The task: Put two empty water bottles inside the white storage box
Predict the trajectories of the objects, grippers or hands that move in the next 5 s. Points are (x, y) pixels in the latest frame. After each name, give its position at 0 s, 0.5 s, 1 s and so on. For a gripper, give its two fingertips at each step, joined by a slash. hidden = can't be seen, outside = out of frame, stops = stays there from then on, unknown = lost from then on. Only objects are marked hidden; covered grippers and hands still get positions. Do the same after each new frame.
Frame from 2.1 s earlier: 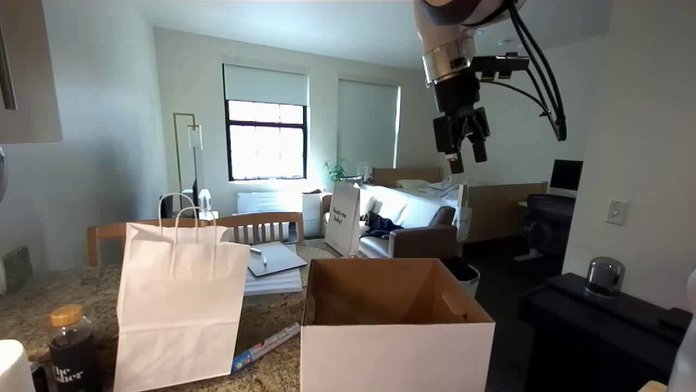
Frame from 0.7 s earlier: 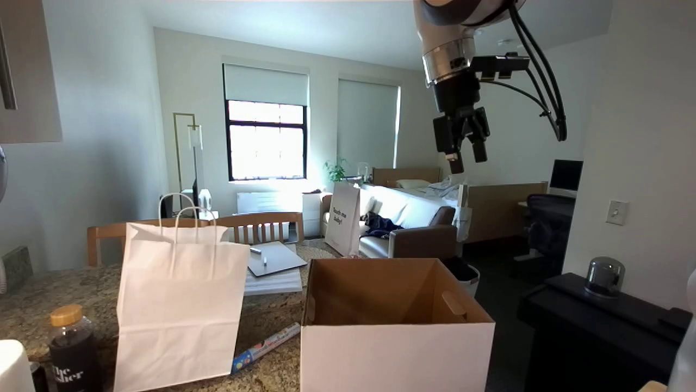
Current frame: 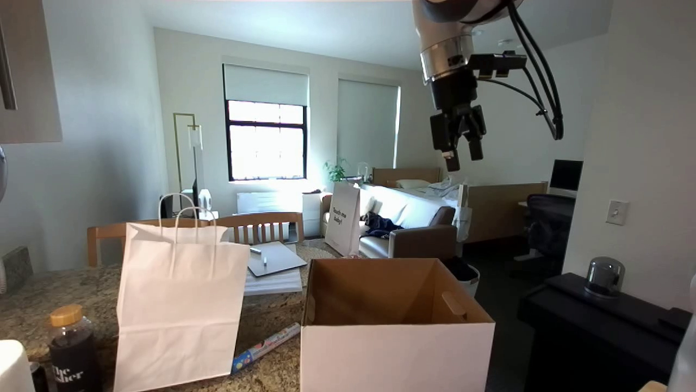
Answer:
gripper: (477, 160)/(455, 170) (407, 157)/(380, 164) (289, 194)/(243, 203) (239, 275)/(181, 300) (226, 335)/(168, 371) (235, 356)/(181, 390) outside outside outside outside outside

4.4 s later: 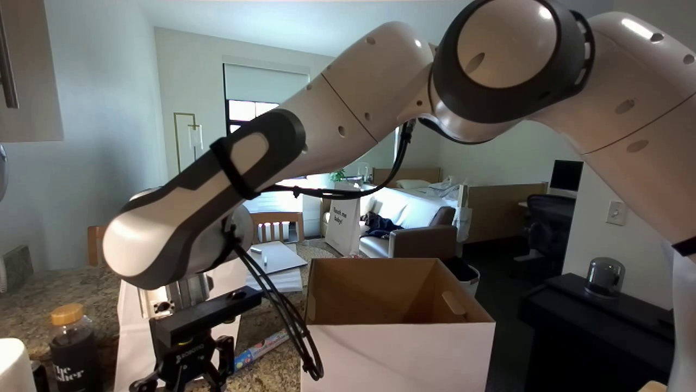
clear Fiji bottle with blue cap: hidden hidden (213, 373) (241, 309) (297, 232) (367, 209) (386, 236) (386, 261) (386, 285) (383, 308) (379, 322)
gripper: outside outside (204, 379)/outside (249, 263)/(225, 270) (317, 192)/(297, 189) (388, 175)/(372, 172) (397, 203)/(382, 202) (396, 207)/(380, 206) (393, 259)/(379, 258) (389, 286)/(376, 286) (384, 296)/(372, 295)

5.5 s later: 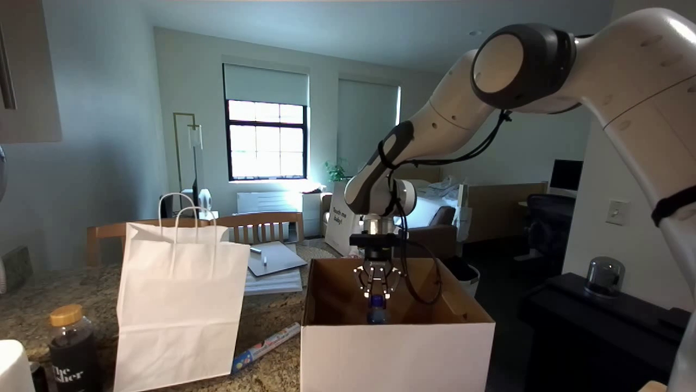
gripper: (384, 309)/(372, 308) (384, 309)/(365, 308) (391, 306)/(358, 304) (390, 293)/(357, 292) (398, 247)/(359, 247) (358, 237)/(311, 237) (272, 275)/(214, 277) (231, 332)/(177, 331) (193, 372)/(132, 377) outside outside

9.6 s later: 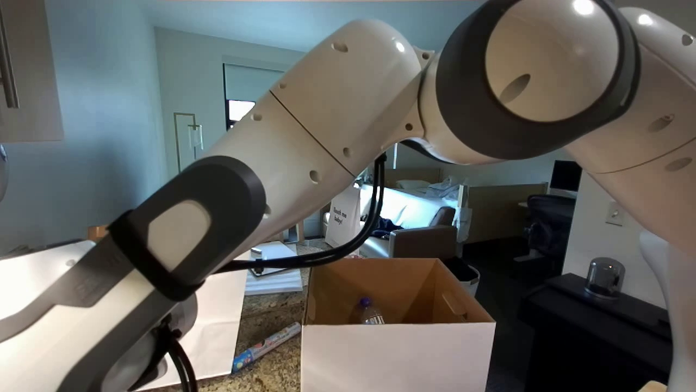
gripper: outside outside outside outside outside outside outside outside outside outside (234, 281)/(220, 275)

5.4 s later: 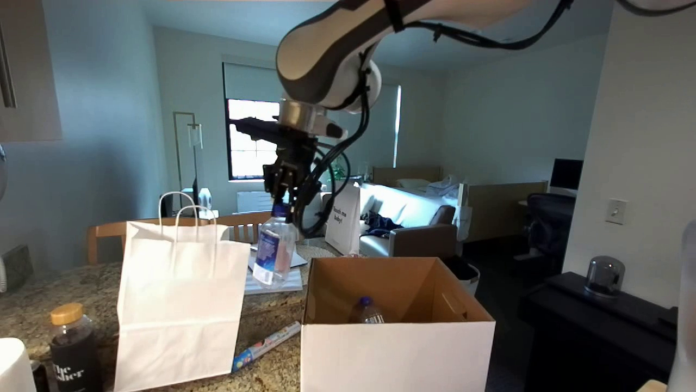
clear Fiji bottle with blue cap: (274, 248) (330, 221) (347, 254) (352, 280) (350, 301) (347, 320) (346, 327) (335, 330) stops
gripper: (289, 224)/(277, 218) (347, 198)/(337, 193) (361, 227)/(354, 223) (366, 255)/(363, 250) (358, 296)/(356, 290) (348, 309)/(346, 302) (352, 300)/(350, 293) (336, 310)/(334, 302) (334, 313)/(333, 301) (336, 320)/(334, 299) (336, 293)/(334, 272)

